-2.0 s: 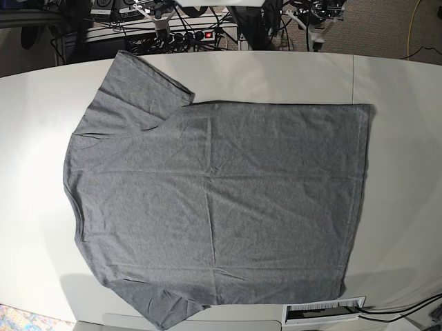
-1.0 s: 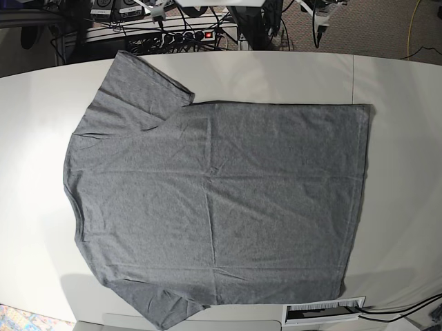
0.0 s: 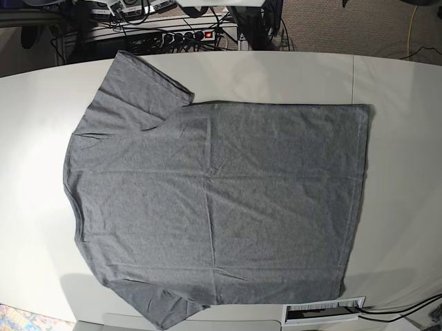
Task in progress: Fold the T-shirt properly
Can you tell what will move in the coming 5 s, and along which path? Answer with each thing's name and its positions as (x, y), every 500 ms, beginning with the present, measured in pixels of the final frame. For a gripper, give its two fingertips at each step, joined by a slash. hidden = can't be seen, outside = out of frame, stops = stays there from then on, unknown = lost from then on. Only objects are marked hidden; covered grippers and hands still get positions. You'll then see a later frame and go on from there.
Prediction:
grey T-shirt: (211, 194) (211, 194) (211, 194) (211, 194) (211, 194) (210, 194) (210, 194) (210, 191) (210, 190) (210, 190) (212, 180)
robot's left gripper: outside (353, 12)/(352, 11) (349, 68)/(348, 67) (347, 98)/(346, 97) (342, 110)/(339, 100) (344, 119)/(343, 110) (344, 118)/(344, 116) (336, 97)/(336, 96) (332, 91)/(332, 90) stops
robot's right gripper: outside (73, 23)/(72, 24) (75, 56)/(74, 56) (82, 67)/(82, 68) (87, 63)/(77, 71) (87, 63)/(77, 71) (79, 67)/(69, 75) (102, 51)/(89, 66) (121, 40)/(111, 55) (122, 46)/(111, 63) (115, 56)/(114, 57)

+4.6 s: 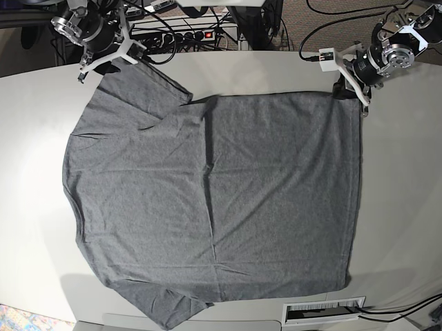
grey T-shirt: (210, 190) (212, 178) (215, 166) (216, 157) (214, 164) (213, 181) (215, 196) (216, 201) stops
robot's left gripper: (332, 91)/(332, 90) (332, 91)/(332, 90) (342, 67)/(342, 66) (352, 64)/(353, 63) (355, 109)/(355, 108) (352, 153)/(352, 152) (357, 171)/(357, 170) (365, 197)/(364, 196) (361, 195)/(360, 194) (354, 185)/(348, 175) (334, 155)/(334, 154)
robot's right gripper: (122, 50)/(111, 67) (113, 53)/(112, 55) (108, 31)/(107, 33) (69, 38)/(67, 39) (75, 80)/(73, 82) (74, 130)/(73, 131) (65, 174)/(63, 174) (81, 193)/(79, 194) (73, 204)/(71, 205) (76, 186)/(63, 193) (95, 163)/(95, 163)

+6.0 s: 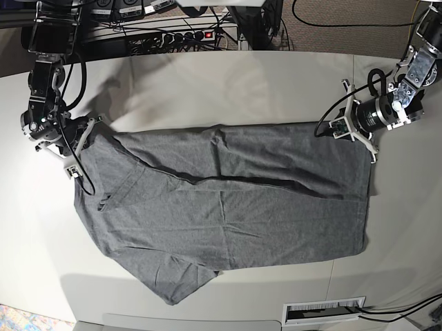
grey T-shirt: (220, 199) (221, 179) (221, 158) (220, 147) (220, 141) stops
robot's left gripper: (325, 130)/(325, 130) (339, 110)/(338, 110) (334, 75)/(334, 75) (341, 61)/(341, 61) (341, 73)/(341, 73) (343, 156)/(343, 156) (377, 206)/(372, 202) (384, 214)/(373, 207) (372, 205)/(361, 199) (373, 220)/(362, 214) (383, 208)/(372, 203)
robot's right gripper: (85, 136)/(84, 136) (80, 111)/(80, 112) (72, 88)/(71, 88) (75, 72)/(74, 73) (74, 85)/(73, 86) (37, 131)/(36, 131) (62, 152)/(58, 154) (75, 169)/(64, 175) stops

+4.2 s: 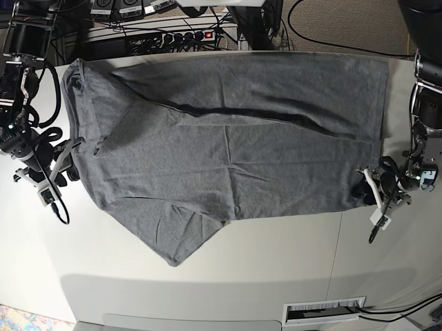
robot's left gripper: (365, 203)/(355, 197) (378, 219)/(366, 214) (377, 204)/(365, 199) (365, 205)/(356, 200) (353, 193)/(352, 192) (364, 201)/(363, 201) (360, 206)/(359, 205) (371, 201)/(370, 200) stops
robot's right gripper: (75, 171)/(64, 176) (74, 169)/(64, 174) (74, 168)/(64, 174) (74, 168)/(64, 174) (74, 168)/(64, 174) (69, 178)/(58, 184) (67, 177)/(57, 181) (100, 212)/(86, 218) (95, 205)/(82, 211) (104, 197)/(97, 201) (92, 200)/(91, 200)

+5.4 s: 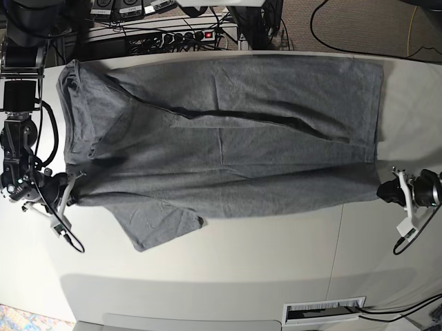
grey T-shirt: (215, 138) (212, 130) (211, 128) (211, 128) (211, 128) (211, 128) (211, 128) (210, 127) (208, 124) (204, 117) (200, 111)
robot's left gripper: (380, 197)/(379, 196) (403, 170)/(402, 170) (395, 148)/(394, 148) (358, 186)/(347, 176) (374, 207)/(361, 198) (365, 196)/(353, 190) (354, 193)/(346, 189) (341, 189)/(340, 188) (352, 183)/(351, 182) (370, 171)/(369, 171) (365, 116)/(364, 115)
robot's right gripper: (71, 194)/(70, 195) (58, 167)/(58, 168) (58, 156)/(58, 157) (60, 157)/(59, 158) (60, 158)/(60, 159) (61, 158)/(60, 159) (61, 158)/(60, 159) (61, 158)/(60, 159) (60, 159)/(60, 159) (59, 156)/(58, 157) (58, 155)/(57, 156)

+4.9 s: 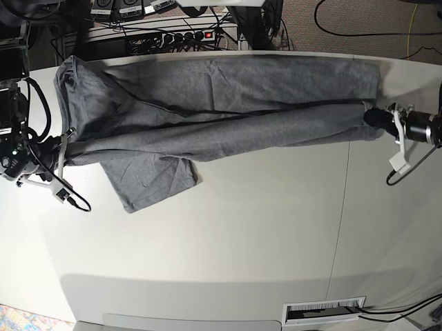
grey T-shirt: (202, 112) (195, 105) (193, 103) (191, 99) stops
robot's left gripper: (366, 122)/(365, 121) (355, 102)/(354, 101) (350, 105)/(350, 105) (350, 106)/(350, 105) (369, 155)/(362, 149) (339, 130)/(333, 124) (309, 115)/(305, 109) (311, 113)/(307, 108) stops
robot's right gripper: (59, 155)/(58, 156) (54, 153)/(54, 154) (47, 134)/(47, 135) (47, 132)/(35, 145) (82, 145)/(69, 157) (90, 175)/(76, 184) (91, 179)/(77, 185) (113, 175)/(100, 180) (114, 174)/(114, 174) (110, 170)/(97, 173) (115, 187)/(102, 191)

